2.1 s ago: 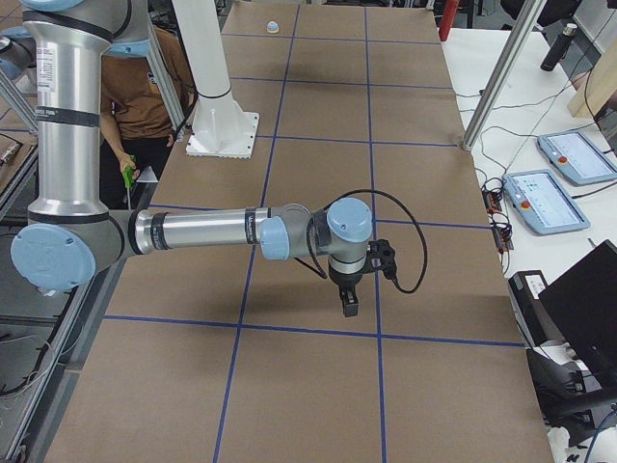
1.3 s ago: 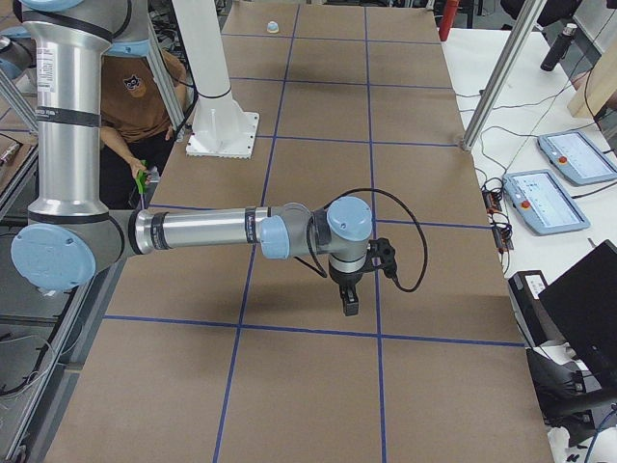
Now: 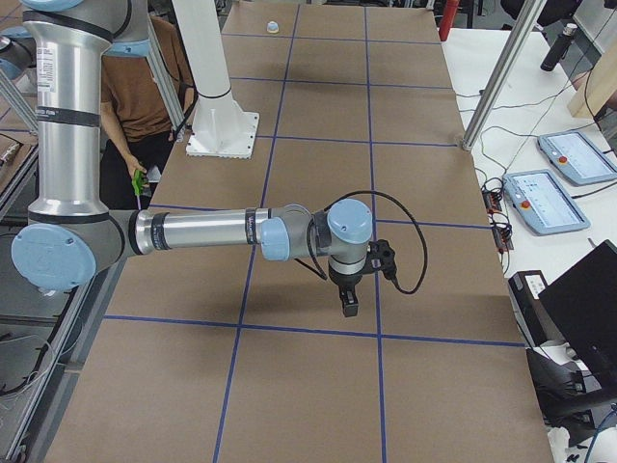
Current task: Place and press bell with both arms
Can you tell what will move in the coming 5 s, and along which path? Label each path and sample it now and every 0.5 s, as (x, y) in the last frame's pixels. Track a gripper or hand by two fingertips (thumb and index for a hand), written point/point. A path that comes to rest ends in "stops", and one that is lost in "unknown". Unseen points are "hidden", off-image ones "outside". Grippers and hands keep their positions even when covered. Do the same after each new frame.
robot's left gripper: outside/(337, 5) (329, 1)/(326, 8) (306, 6)/(305, 13) (294, 17)/(292, 25) (283, 18)/(280, 25) (282, 23)/(279, 30) (280, 27)/(278, 35) (277, 29)/(274, 37) (272, 29)/(270, 36) stops
robot's right gripper: (340, 279)/(347, 311) (340, 276)/(347, 308) (341, 271)/(351, 302) (340, 267)/(351, 297) stops

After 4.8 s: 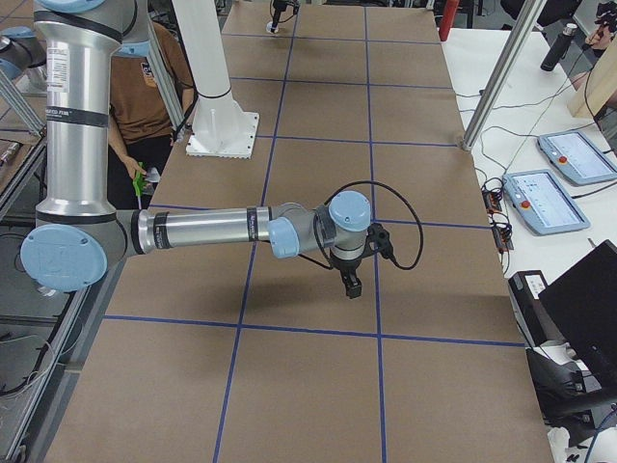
small blue and white bell: (273, 27) (273, 27) (273, 27) (271, 27) (268, 26) (273, 29) (278, 31) (288, 35) (305, 40) (323, 52) (341, 68)
robot's left gripper: (271, 29)/(269, 37) (270, 30)/(268, 37) (270, 30)/(268, 37) (269, 31)/(268, 37) (265, 31)/(264, 36) (263, 33)/(262, 37) (271, 38)/(270, 41) (284, 38)/(282, 41) (302, 46)/(301, 49) (323, 51)/(323, 55) (339, 69)/(339, 76)

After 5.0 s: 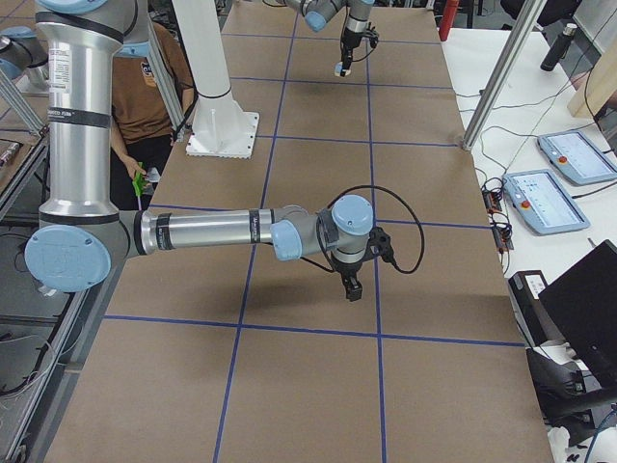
small blue and white bell: (342, 69) (344, 97) (346, 124) (345, 133) (344, 136) stops
robot's left gripper: (339, 71)/(340, 79) (347, 106)/(348, 117) (345, 125)/(345, 136) (342, 131)/(343, 142) (340, 133)/(341, 143) (340, 132)/(341, 145) (350, 118)/(352, 131) (357, 82)/(359, 91) (350, 57)/(349, 65) stops
robot's right gripper: (338, 267)/(350, 295) (338, 266)/(350, 295) (338, 266)/(350, 295) (338, 267)/(349, 295) (338, 268)/(349, 296) (337, 268)/(349, 296) (351, 245)/(359, 273) (364, 178)/(366, 199) (338, 134)/(337, 143) (334, 129)/(334, 129) (338, 132)/(338, 132)

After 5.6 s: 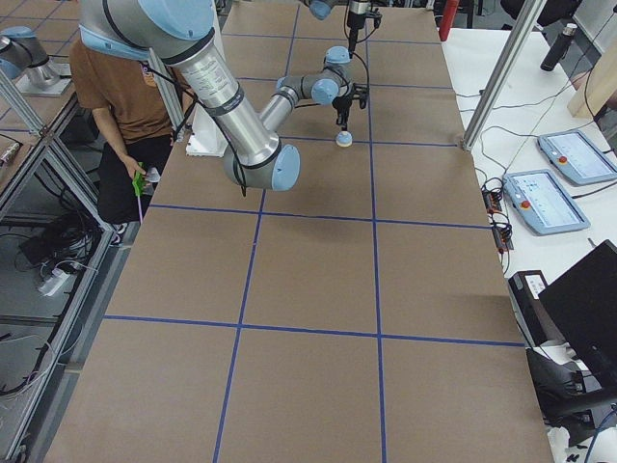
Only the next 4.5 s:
hand on the left: (145, 173)/(139, 180) (145, 173)/(139, 180) (145, 173)/(139, 180) (144, 173)/(139, 180) (143, 173)/(137, 180) (141, 173)/(136, 180) (137, 172)/(132, 179) (133, 171)/(127, 178) stops
robot's left gripper: (348, 52)/(347, 61) (348, 52)/(347, 61) (348, 52)/(347, 61) (348, 51)/(348, 59) (350, 31)/(346, 39) (349, 3)/(344, 11) outside/(342, 3) stops
robot's right gripper: (344, 131)/(344, 131) (346, 134)/(346, 134) (345, 132)/(345, 132) (352, 136)/(352, 136) (361, 183)/(361, 183) (360, 240)/(363, 253) (350, 271)/(358, 302) stops

